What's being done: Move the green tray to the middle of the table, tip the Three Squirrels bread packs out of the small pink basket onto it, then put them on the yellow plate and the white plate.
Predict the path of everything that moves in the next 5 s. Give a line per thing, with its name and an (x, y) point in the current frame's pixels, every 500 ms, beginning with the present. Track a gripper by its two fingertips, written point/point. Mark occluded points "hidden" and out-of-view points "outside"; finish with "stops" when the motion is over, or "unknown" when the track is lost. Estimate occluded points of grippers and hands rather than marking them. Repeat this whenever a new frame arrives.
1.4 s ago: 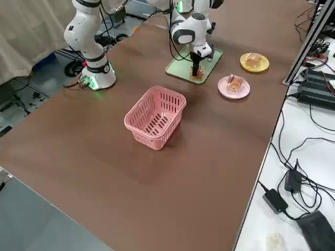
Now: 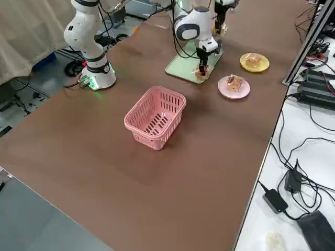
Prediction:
wrapped bread pack: (203, 72) (216, 71) (230, 70) (237, 73) (238, 77) stops
wrapped bread pack: (219, 30) (235, 33) (251, 36) (257, 40) (257, 44) (258, 46) (259, 48) (259, 51) (259, 54) stops
left gripper: (203, 75)/(205, 70) (217, 75)/(219, 70) (231, 74)/(233, 69) (237, 77)/(239, 72) (237, 81)/(239, 76) (237, 84)/(239, 78) (237, 86)/(239, 80) (237, 86)/(239, 79) (237, 84)/(240, 75) (235, 78)/(240, 68) (231, 67)/(237, 56)
right gripper: (218, 33)/(220, 29) (233, 36)/(236, 31) (249, 39)/(252, 34) (255, 43)/(258, 37) (254, 47)/(257, 42) (255, 49)/(258, 43) (256, 50)/(259, 45) (256, 53)/(260, 46) (255, 55)/(262, 47) (254, 53)/(263, 43) (254, 39)/(263, 30)

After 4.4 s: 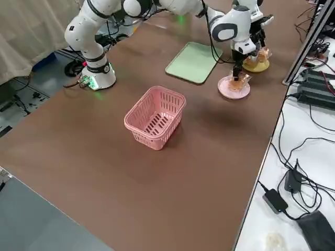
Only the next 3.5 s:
left gripper: (236, 81)/(240, 71) (232, 69)/(237, 59) (228, 57)/(235, 47) (220, 47)/(228, 37) (198, 43)/(207, 32) (175, 39)/(186, 27) (173, 37)/(185, 24) (174, 36)/(187, 23)
right gripper: (254, 55)/(263, 46) (254, 42)/(263, 33) (254, 28)/(263, 19) (254, 17)/(263, 9) outside outside outside outside

